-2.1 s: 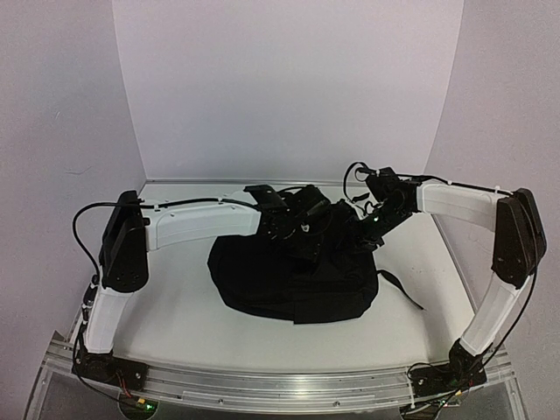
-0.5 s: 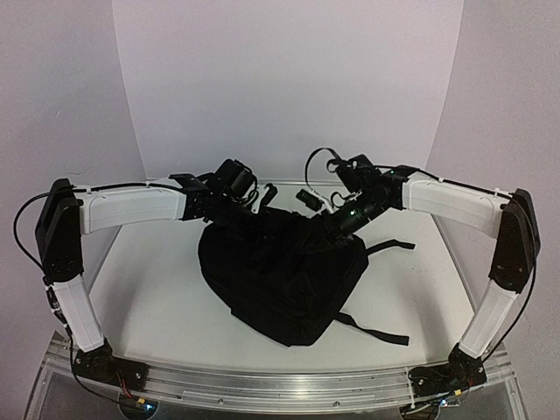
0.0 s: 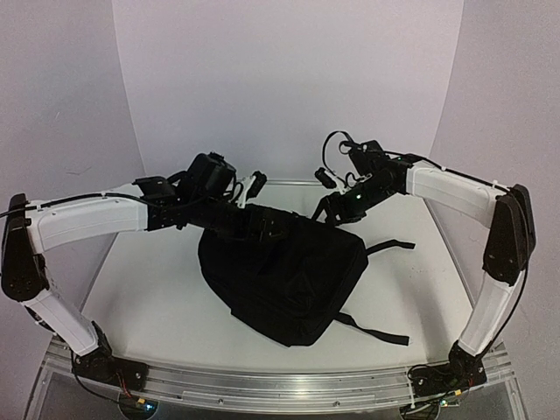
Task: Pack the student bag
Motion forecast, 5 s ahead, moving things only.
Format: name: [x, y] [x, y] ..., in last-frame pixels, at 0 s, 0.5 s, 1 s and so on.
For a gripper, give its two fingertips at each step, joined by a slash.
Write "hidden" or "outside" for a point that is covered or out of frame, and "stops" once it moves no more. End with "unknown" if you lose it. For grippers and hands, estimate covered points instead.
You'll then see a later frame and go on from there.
left gripper: [286, 231]/[267, 244] [267, 263]/[253, 279] [250, 240]/[235, 253] [244, 232]/[227, 247] [289, 240]/[274, 250] [321, 263]/[316, 267] [317, 267]/[314, 269] [317, 262]/[313, 265] [317, 257]/[312, 261] [319, 263]/[316, 265] [314, 265]/[311, 266]
right gripper: [311, 220]/[326, 228] [316, 242]/[323, 247] [313, 267]/[321, 271] [333, 239]/[336, 242] [329, 254]/[331, 256] stops

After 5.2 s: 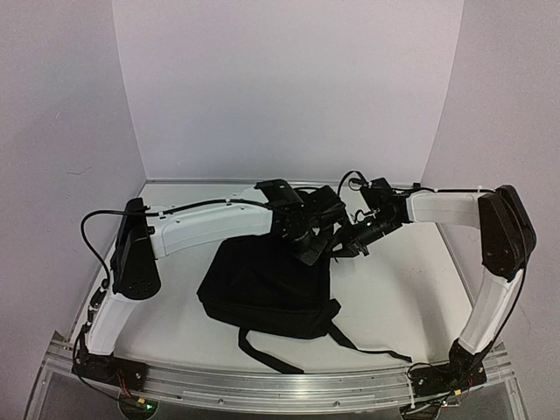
left gripper: [312, 265]/[309, 266] [292, 258]/[290, 259] [288, 254]/[285, 255] [288, 253]/[286, 254] [288, 253]/[285, 254] [281, 254]/[278, 255] [257, 249]/[254, 250] [236, 244]/[234, 245] [245, 250]/[234, 260] [252, 272]/[239, 288] [252, 265]/[240, 281]
right gripper: [325, 255]/[326, 257] [323, 252]/[327, 255] [319, 242]/[329, 249] [314, 244]/[327, 252] [311, 249]/[325, 256] [313, 249]/[318, 253] [317, 250]/[320, 253] [320, 249]/[323, 251] [321, 213]/[335, 217] [319, 198]/[339, 204] [314, 231]/[330, 237]

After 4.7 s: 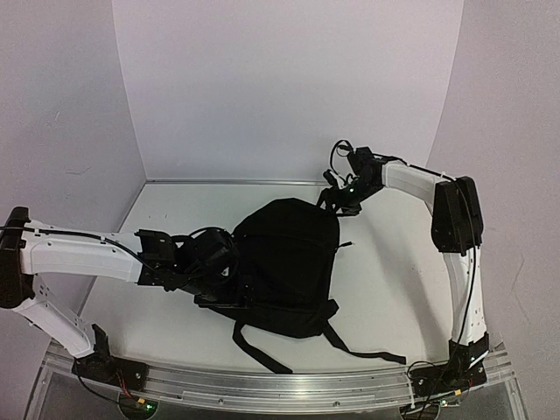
black backpack: [277, 272] [275, 266] [274, 261] [274, 261] [284, 263] [289, 263] [290, 263] [290, 263] [286, 263] stops
left gripper: [253, 291]/[245, 308] [251, 242]/[236, 256] [247, 200]/[224, 214] [229, 233]/[208, 252] [242, 239]/[225, 252] [246, 227]/[227, 239] [254, 242]/[238, 253] [255, 239]/[243, 251] [250, 233]/[235, 244] [244, 226]/[227, 237] [243, 230]/[224, 243]
right gripper: [315, 210]/[333, 217] [314, 250]/[328, 254] [316, 268]/[326, 271] [315, 220]/[318, 222] [324, 256]/[327, 259] [333, 255]/[341, 258] [328, 246]/[340, 249] [321, 238]/[332, 240] [324, 232]/[335, 234] [328, 227]/[339, 229] [329, 228]/[344, 232]

